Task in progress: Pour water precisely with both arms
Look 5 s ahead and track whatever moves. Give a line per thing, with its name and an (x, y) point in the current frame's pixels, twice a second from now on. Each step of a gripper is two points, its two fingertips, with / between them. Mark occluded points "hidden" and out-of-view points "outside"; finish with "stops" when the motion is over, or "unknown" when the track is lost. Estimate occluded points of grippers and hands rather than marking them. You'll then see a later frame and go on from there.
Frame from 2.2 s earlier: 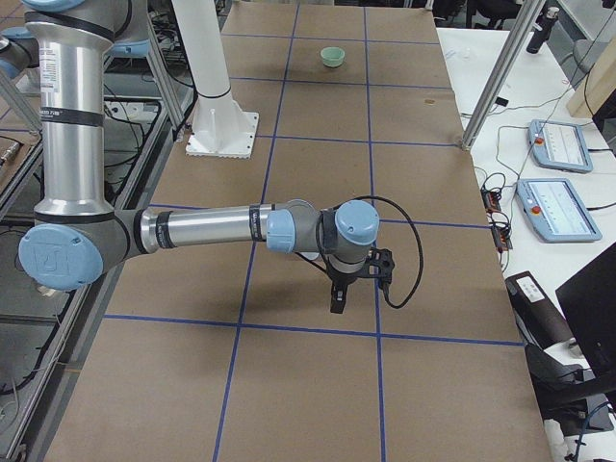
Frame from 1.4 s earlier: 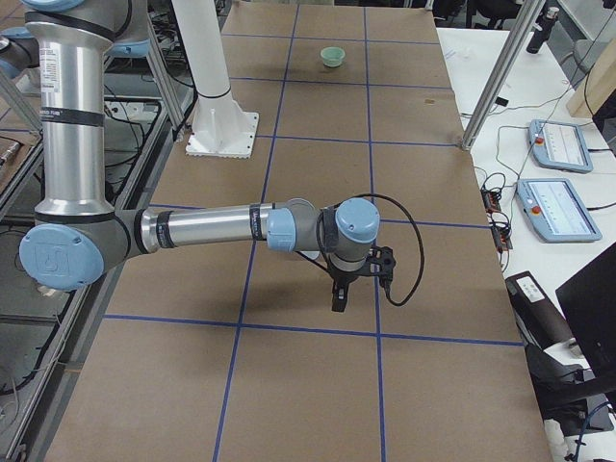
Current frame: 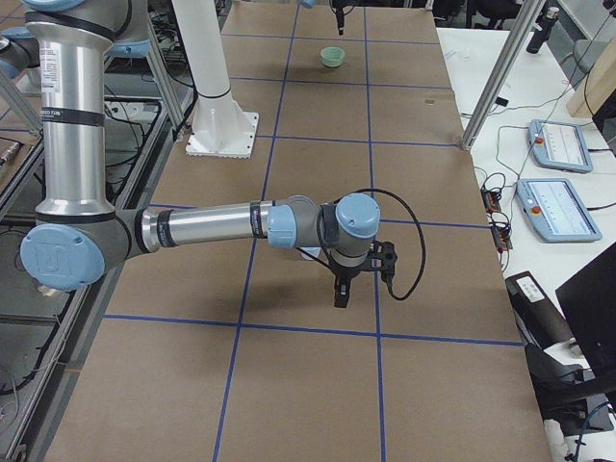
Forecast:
light green bowl: (332, 57) (332, 57) (332, 57) (332, 57) (332, 58) (332, 60) (345, 76) (354, 94) (353, 124) (352, 134) (351, 136)
robot's left gripper: (347, 27)/(348, 33) (341, 37)/(341, 43) (338, 42)/(338, 47) (337, 45)/(336, 50) (336, 49)/(336, 49) (339, 49)/(339, 49) (355, 51)/(355, 51) (356, 84)/(356, 85) (355, 113)/(355, 113) (353, 122)/(354, 123) (357, 109)/(363, 118)
robot's right gripper: (341, 270)/(339, 302) (340, 269)/(338, 301) (340, 269)/(338, 301) (339, 270)/(337, 302) (339, 271)/(336, 303) (340, 270)/(337, 302) (340, 270)/(338, 301) (341, 269)/(339, 301) (341, 268)/(339, 300) (342, 268)/(340, 300) (354, 256)/(354, 287)

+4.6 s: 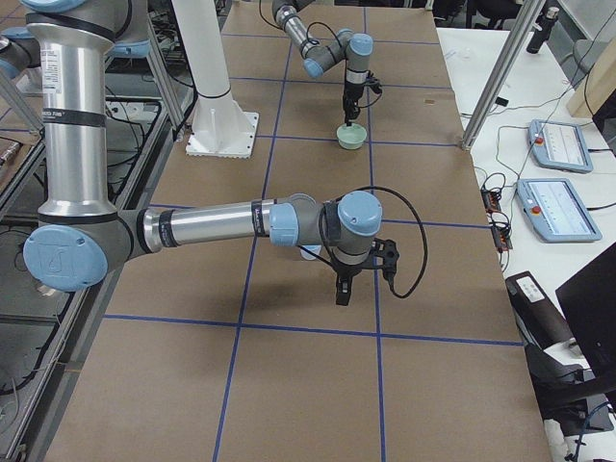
robot's left gripper: (353, 122)/(354, 123) (361, 102)/(368, 111) (370, 75)/(378, 85) (370, 64)/(378, 74) (372, 59)/(379, 68) stops
robot's right gripper: (343, 267)/(341, 299) (352, 253)/(352, 285) (320, 224)/(319, 254) (310, 211)/(301, 235) (301, 218)/(289, 239) (295, 223)/(283, 242) (301, 228)/(291, 248) (307, 230)/(298, 249) (309, 233)/(301, 253) (310, 237)/(302, 256) (310, 239)/(303, 257)

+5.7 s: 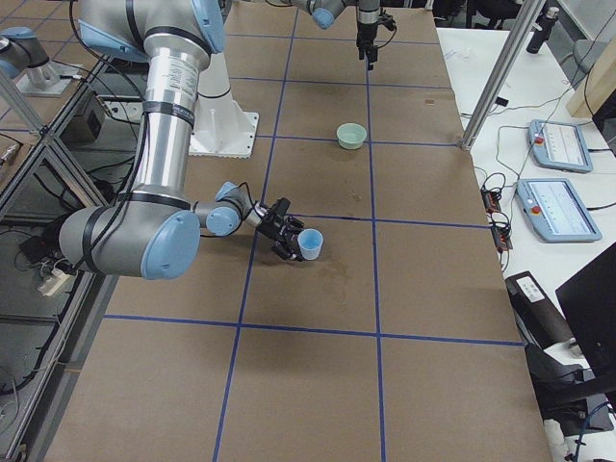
light blue cup: (310, 244) (310, 247) (311, 248) (318, 244) (325, 241) (335, 222) (341, 195) (342, 170) (340, 152) (338, 134) (337, 133)
robot's left gripper: (369, 58)/(377, 68) (369, 58)/(377, 68) (369, 58)/(376, 68) (369, 58)/(376, 68) (369, 58)/(376, 68) (369, 57)/(377, 67) (369, 57)/(377, 66) (371, 52)/(377, 61) (373, 37)/(375, 47) (374, 24)/(374, 36) (370, 21)/(369, 32)
robot's right gripper: (311, 241)/(304, 260) (314, 244)/(305, 263) (315, 246)/(308, 264) (319, 247)/(312, 261) (330, 241)/(324, 255) (337, 225)/(336, 239) (339, 195)/(343, 210) (337, 169)/(346, 181) (336, 150)/(346, 160) (333, 133)/(344, 141) (331, 129)/(342, 136)

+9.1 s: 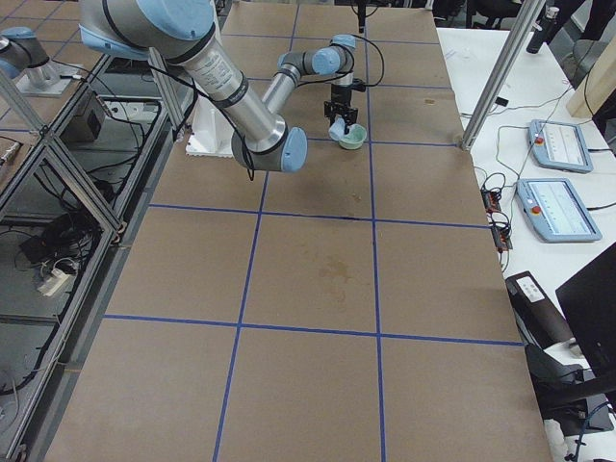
light blue cup: (338, 128) (337, 128) (338, 127) (346, 121) (354, 124) (361, 161) (368, 198) (367, 225) (357, 240) (347, 255) (342, 262)
robot's right gripper: (332, 130)/(346, 135) (332, 129)/(345, 133) (332, 130)/(345, 135) (336, 121)/(348, 128) (348, 118)/(358, 128) (359, 144)/(366, 156) (372, 197)/(372, 211) (368, 234)/(361, 251) (362, 248)/(352, 266) (352, 253)/(345, 270) (348, 262)/(341, 278)

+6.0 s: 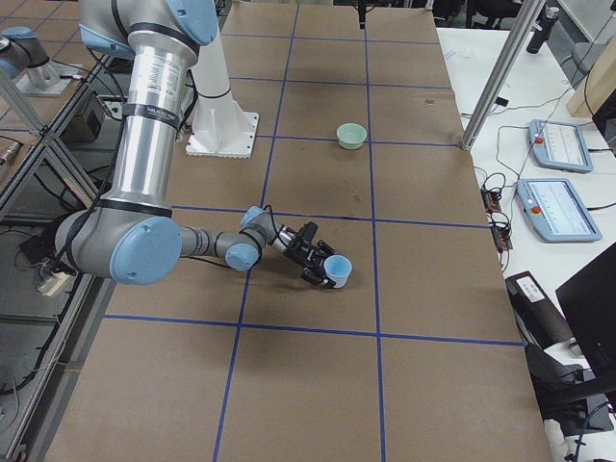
robot's left gripper: (370, 15)/(369, 26) (370, 15)/(369, 26) (370, 15)/(369, 26) (370, 15)/(369, 26) (370, 15)/(369, 26) (369, 14)/(368, 25) (368, 14)/(368, 25) (369, 23)/(370, 33) (364, 47)/(367, 54) (363, 76)/(367, 80) (362, 104)/(367, 108)
robot's right gripper: (342, 269)/(336, 285) (342, 269)/(335, 286) (342, 264)/(333, 285) (339, 265)/(331, 287) (334, 261)/(326, 284) (333, 249)/(325, 272) (334, 227)/(329, 248) (343, 231)/(341, 252) (350, 245)/(353, 270) (362, 247)/(368, 273) (369, 242)/(376, 268)

